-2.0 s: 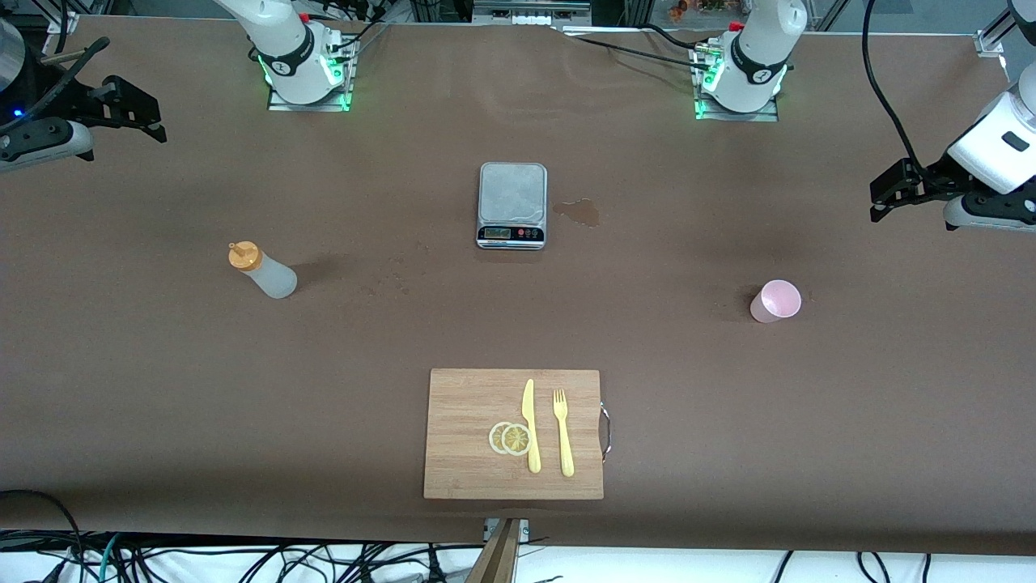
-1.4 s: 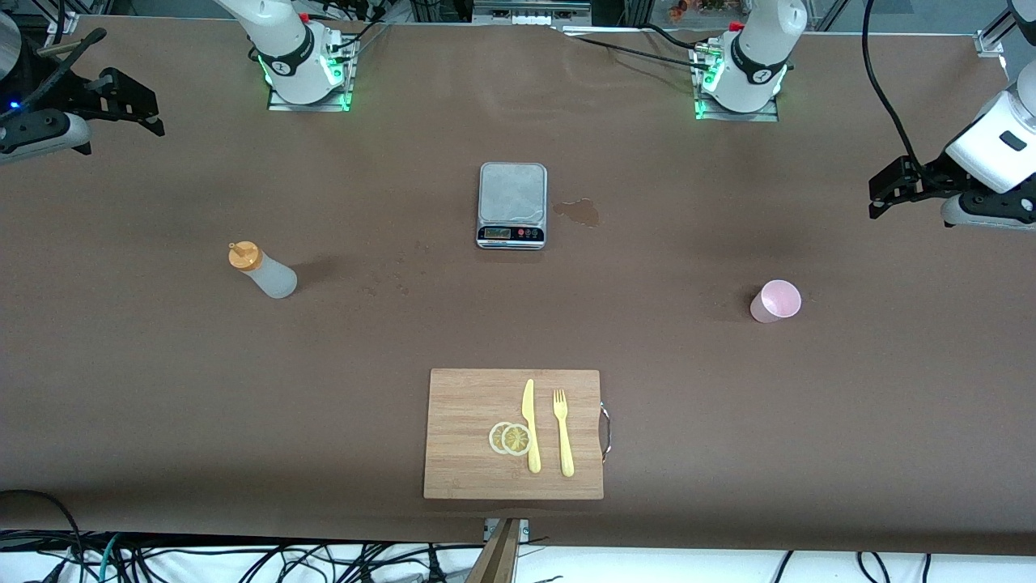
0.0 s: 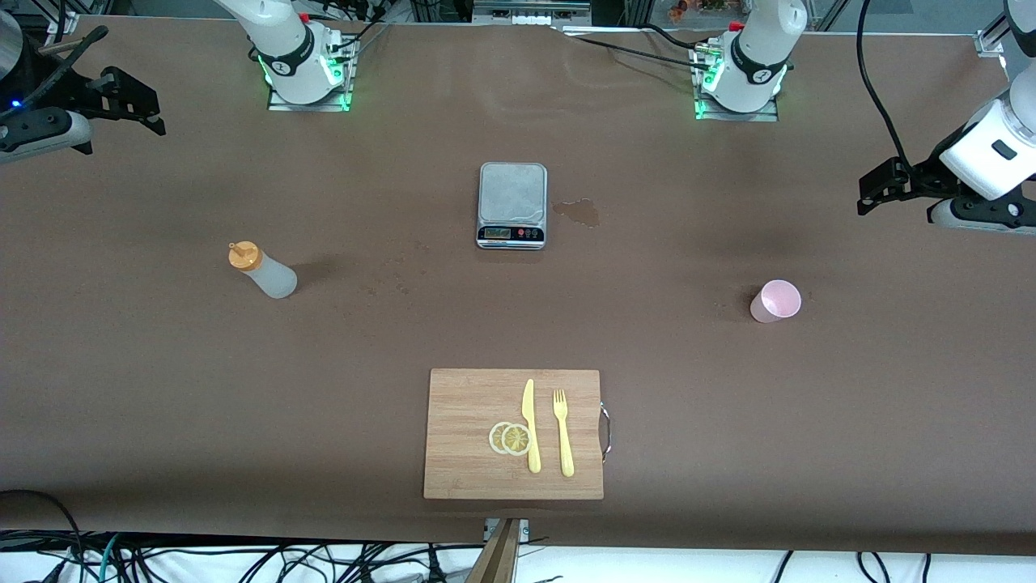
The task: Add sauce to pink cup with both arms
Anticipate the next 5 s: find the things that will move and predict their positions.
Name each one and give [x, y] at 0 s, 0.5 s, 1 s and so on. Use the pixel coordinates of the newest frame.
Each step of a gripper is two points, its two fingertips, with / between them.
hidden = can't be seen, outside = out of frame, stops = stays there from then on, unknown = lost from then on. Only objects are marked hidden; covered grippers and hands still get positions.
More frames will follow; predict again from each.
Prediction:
robot's left gripper: [862, 209]/[926, 215] [859, 209]/[923, 215] [854, 209]/[917, 215] [849, 215]/[910, 222] [849, 217]/[910, 223] [850, 217]/[910, 223] [850, 217]/[910, 223] [850, 217]/[910, 223] [846, 220]/[905, 226] [817, 279]/[868, 289] [804, 301]/[838, 311]
robot's right gripper: [91, 147]/[159, 130] [91, 147]/[159, 130] [84, 147]/[153, 129] [83, 146]/[152, 128] [77, 140]/[147, 122] [75, 139]/[145, 122] [69, 140]/[139, 122] [63, 140]/[133, 123] [55, 140]/[125, 124] [54, 136]/[126, 118] [64, 138]/[135, 119]

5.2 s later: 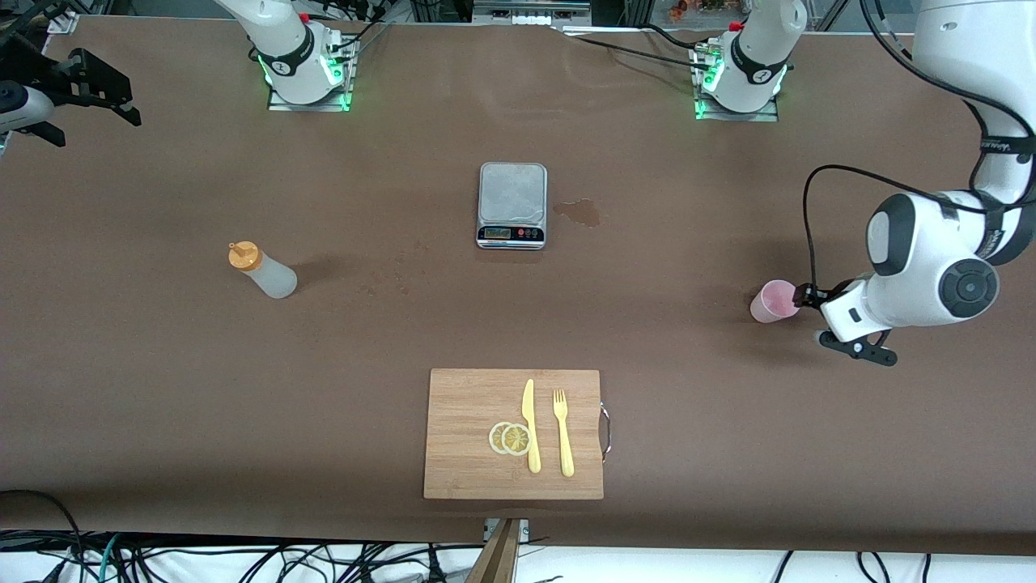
pink cup: [775, 301] [775, 301] [769, 303] [741, 295] [685, 268] [590, 216] [520, 180] stops
robot's left gripper: [797, 302]/[828, 312] [771, 304]/[795, 314] [784, 308]/[789, 311] [784, 312]/[785, 312] [687, 270]/[688, 271] [557, 197]/[559, 197] [534, 181]/[535, 181] [524, 182]/[551, 187] [557, 169]/[607, 174] [647, 187]/[705, 197] [718, 202]/[779, 214]
robot's right gripper: [65, 140]/[135, 121] [65, 143]/[135, 125] [66, 161]/[126, 125] [70, 189]/[105, 137] [108, 225]/[124, 171] [159, 271]/[167, 222] [212, 293]/[219, 249] [251, 296]/[256, 255] [277, 291]/[279, 250] [287, 286]/[287, 246] [293, 277]/[293, 259]

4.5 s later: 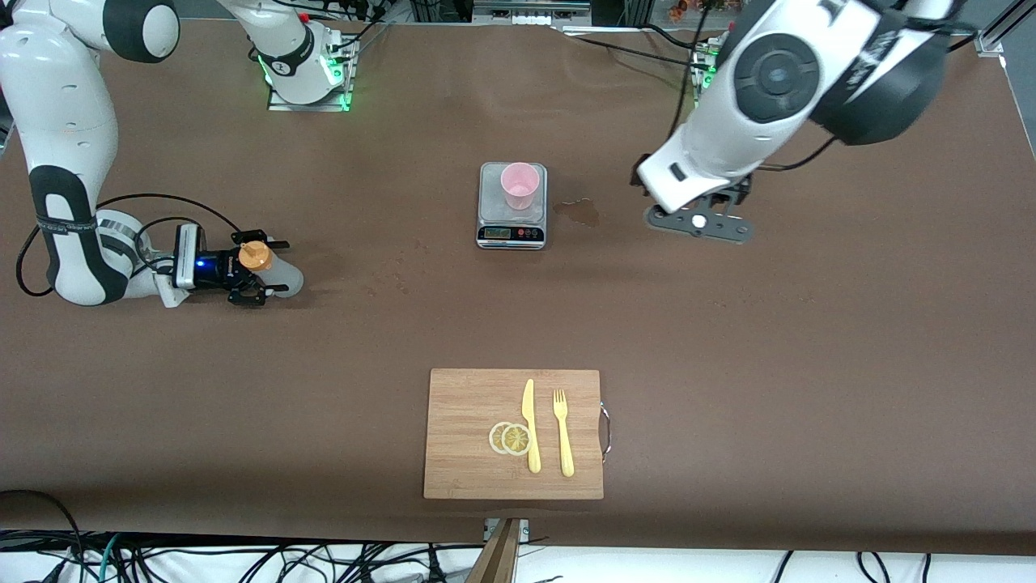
sauce bottle with orange cap: [272, 270] [264, 273] [257, 276] [287, 258] [336, 227] [388, 196] [414, 180] [437, 164] [444, 160] [451, 156] [453, 154]
robot's left gripper: [649, 188]/[707, 198] [720, 202]/[782, 215] [765, 206]/[830, 214] [786, 203]/[851, 215] [842, 201]/[913, 206] [880, 204]/[952, 204] [883, 209]/[955, 209] stops
robot's right gripper: [287, 286]/[287, 246] [293, 276]/[293, 260] [289, 281]/[288, 271] [303, 268]/[301, 256] [361, 237]/[360, 226] [410, 206]/[410, 195] [428, 189]/[429, 178] [444, 177]/[445, 167] [448, 173]/[450, 163] stops

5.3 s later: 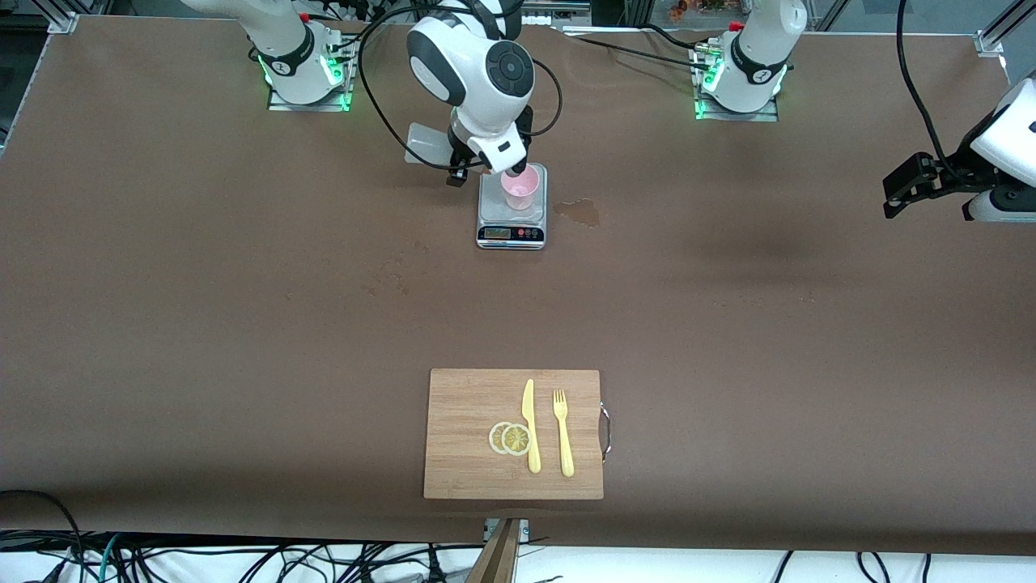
sauce bottle with orange cap: [453, 154] [453, 154] [447, 155] [389, 175] [285, 200] [232, 236] [278, 275] [328, 263] [341, 264] stops
robot's right gripper: [452, 168]/[454, 158] [454, 168]/[456, 159] [457, 168]/[460, 158] [415, 186]/[418, 174] [316, 212]/[317, 198] [266, 240]/[266, 227] [304, 277]/[304, 266] [349, 260]/[348, 251] [361, 268]/[359, 247] [337, 281]/[334, 240] [254, 278]/[251, 235]

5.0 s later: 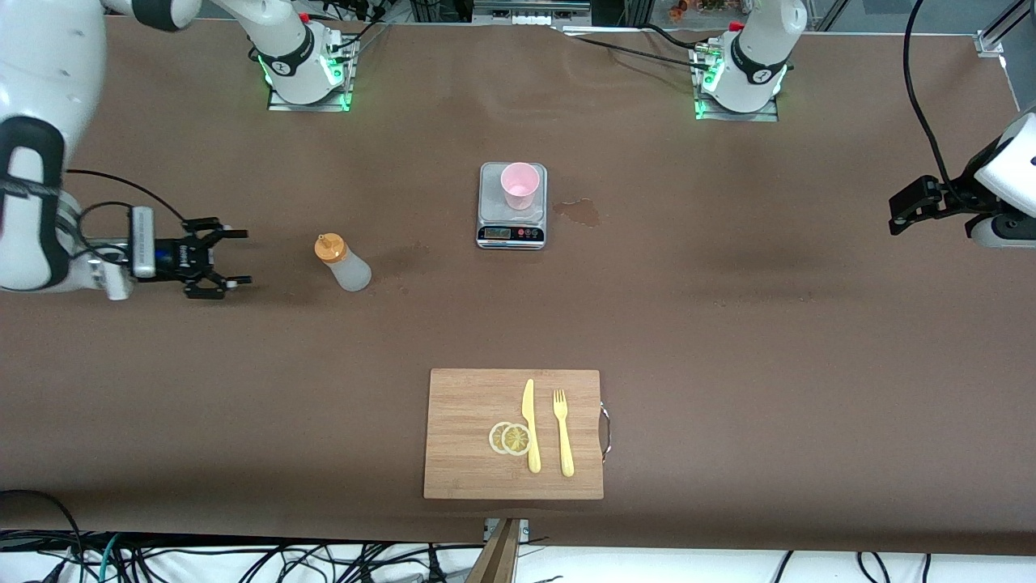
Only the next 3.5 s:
robot's left gripper: [894, 228]/[964, 230] [911, 223]/[983, 224] [888, 221]/[959, 226] [887, 221]/[958, 226] [894, 223]/[964, 226] [892, 222]/[962, 225] [891, 218]/[960, 221] [878, 211]/[945, 216]
robot's right gripper: [252, 278]/[248, 235] [152, 259]/[158, 207] [91, 217]/[122, 167] [61, 163]/[121, 131] [67, 140]/[139, 125] [46, 159]/[117, 142] [49, 162]/[119, 143] [59, 163]/[127, 143]

